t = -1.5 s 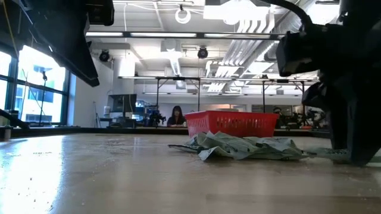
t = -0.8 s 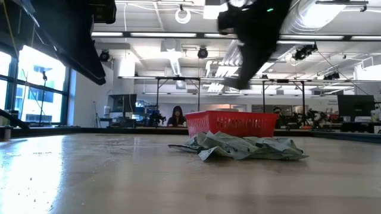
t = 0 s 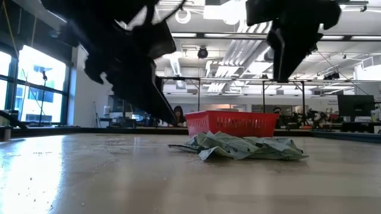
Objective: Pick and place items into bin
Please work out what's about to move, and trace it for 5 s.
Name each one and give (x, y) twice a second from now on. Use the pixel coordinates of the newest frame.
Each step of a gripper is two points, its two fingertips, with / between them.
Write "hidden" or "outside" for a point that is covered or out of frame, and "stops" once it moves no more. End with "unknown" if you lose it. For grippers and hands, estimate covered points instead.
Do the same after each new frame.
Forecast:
green sweetener packet: (186, 147) (183, 148) (181, 148) (147, 132) (196, 107) hidden hidden hidden hidden hidden hidden
robot's left gripper: (177, 122)/(173, 120) (192, 121)/(187, 118) (191, 153)/(185, 154) (152, 151)/(151, 151) (218, 70)/(219, 68) (230, 95)/(235, 90) (189, 76)/(192, 70) (235, 101)/(237, 100) (225, 125)/(229, 124) (236, 112)/(238, 112) (216, 90)/(216, 88)
robot's right gripper: (281, 81)/(274, 80) (289, 81)/(288, 76) (297, 86)/(295, 81) (299, 87)/(296, 80) (342, 99)/(334, 89) (335, 101)/(328, 95) (304, 88)/(302, 88) (316, 75)/(316, 75) stops

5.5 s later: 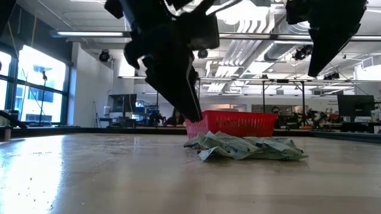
green sweetener packet: (199, 142) (201, 142) (186, 115) hidden hidden hidden hidden hidden hidden hidden hidden
green sweetener packet: (274, 144) (274, 144) (274, 144) (274, 144) (274, 144) (274, 144) (284, 143) (258, 108) hidden hidden hidden
robot's left gripper: (200, 120)/(197, 121) (200, 145)/(197, 146) (182, 121)/(181, 120) (223, 109)/(228, 109) (188, 87)/(171, 72) (123, 90)/(109, 81) (93, 92)/(79, 88) (100, 90)/(89, 87) (131, 110)/(126, 104) (174, 113)/(191, 94) (185, 148)/(206, 131)
robot's right gripper: (311, 75)/(312, 75) (315, 77)/(316, 75) (313, 76)/(314, 74) (322, 75)/(321, 76) (309, 68)/(303, 71) (293, 114)/(296, 120) (272, 159)/(279, 159) (257, 84)/(258, 84) (226, 84)/(235, 92) (288, 66)/(300, 74) (286, 65)/(300, 75)

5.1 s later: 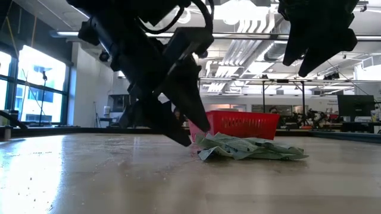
green sweetener packet: (220, 143) (220, 144) (232, 118) (161, 143) (161, 143) (159, 143) (184, 72) (199, 30) hidden hidden hidden
green sweetener packet: (237, 143) (251, 142) (271, 141) (183, 148) stops
green sweetener packet: (215, 153) (215, 153) (218, 155) (198, 156) stops
green sweetener packet: (257, 147) (266, 146) (276, 146) stops
green sweetener packet: (277, 155) (277, 155) (295, 156) stops
robot's left gripper: (189, 145)/(210, 129) (201, 157)/(213, 148) (215, 114)/(218, 110) (136, 152)/(145, 142) (150, 147)/(160, 140) (144, 147)/(146, 148) (164, 108)/(164, 106) (212, 69)/(213, 67) (211, 87)/(222, 73) (174, 94)/(153, 86) (183, 139)/(169, 144)
robot's right gripper: (286, 65)/(300, 75) (289, 67)/(303, 76) (292, 71)/(305, 77) (292, 71)/(305, 77) (292, 71)/(305, 77) (291, 72)/(304, 77) (291, 72)/(304, 77) (292, 73)/(305, 77) (294, 73)/(307, 78) (291, 72)/(302, 77) (292, 78)/(303, 82)

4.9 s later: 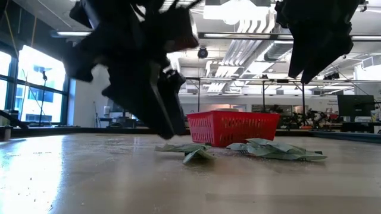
green sweetener packet: (183, 148) (190, 149) (211, 102) (224, 101) (222, 110) stops
green sweetener packet: (198, 156) (194, 154) (183, 158) stops
green sweetener packet: (249, 149) (249, 149) (249, 149) (249, 149) (249, 149) (249, 149) (248, 149) (243, 135) (248, 143) (253, 151) (253, 151)
green sweetener packet: (276, 149) (276, 149) (276, 149) (276, 149) (276, 149) (276, 149) (276, 149) (274, 131) (292, 140) (305, 152) (302, 155)
green sweetener packet: (295, 156) (295, 156) (295, 156) (295, 156) (295, 156) (295, 156) (295, 156) (285, 136) (315, 150) (339, 165) (338, 166)
robot's left gripper: (185, 132)/(169, 135) (175, 151)/(171, 153) (213, 84)/(214, 84) (215, 104)/(218, 102) (165, 89)/(160, 82) (92, 113)/(82, 107) (80, 112)/(69, 107) (85, 110)/(75, 106) (100, 108)/(95, 104) (104, 107)/(101, 102) (104, 107)/(101, 102)
robot's right gripper: (291, 77)/(302, 81) (295, 80)/(305, 84) (298, 82)/(308, 84) (321, 80)/(327, 83) (296, 50)/(279, 74) (277, 94)/(281, 108) (274, 147)/(283, 150) (281, 152)/(282, 152) (270, 67)/(270, 68) (305, 82)/(297, 97) (308, 120)/(286, 124)

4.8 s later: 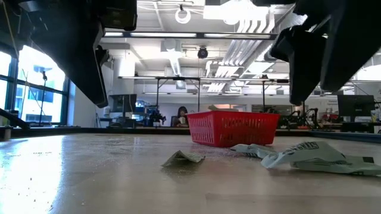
red plastic basket: (233, 128) (233, 128) (233, 128) (233, 128) (233, 128) (233, 128) (233, 128) (236, 128) (249, 128) stops
green sweetener packet: (183, 158) (183, 158) (183, 158) (183, 158) (183, 158) (186, 158) (188, 156) (200, 140) (256, 110) (253, 110) (251, 109)
robot's left gripper: (104, 107)/(101, 102) (103, 107)/(98, 103) (98, 109)/(92, 106) (104, 109)/(99, 106) (145, 119)/(157, 106) (155, 153)/(179, 135) (168, 176)/(200, 173) (183, 155)/(185, 155) (239, 68)/(241, 67) (242, 103)/(253, 98) (180, 63)/(190, 52)
robot's right gripper: (327, 90)/(299, 103) (251, 121)/(257, 124) (249, 156)/(262, 151) (234, 109)/(235, 110) (214, 88)/(222, 90) (279, 54)/(291, 54) (303, 72)/(312, 66) (351, 61)/(347, 53) outside outside outside/(343, 95)

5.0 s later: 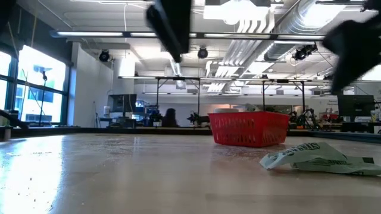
green sweetener packet: (302, 155) (302, 155) (302, 156) (303, 158) (271, 108) (261, 89) (250, 104) (248, 107) stops
green sweetener packet: (338, 166) (338, 166) (338, 166) (340, 165) (325, 161) (315, 158) (315, 158) (315, 158) (315, 158) (311, 128) (305, 91)
robot's left gripper: (180, 63)/(190, 52) (84, 86)/(75, 69) (87, 95)/(83, 76) (87, 99)/(79, 83) (87, 99)/(78, 84) (94, 91)/(88, 71) (154, 76)/(155, 51) (287, 89)/(298, 74) (307, 130)/(319, 129) (298, 158)/(306, 166) (299, 98)/(301, 98)
robot's right gripper: outside/(343, 95) (330, 92)/(281, 105) (312, 149)/(277, 146) (299, 152)/(287, 151) (285, 148)/(285, 148) (258, 85)/(258, 85) (255, 86)/(259, 89) (346, 44)/(338, 52) (378, 49)/(361, 55) (377, 50)/(360, 54) (376, 51)/(361, 55)

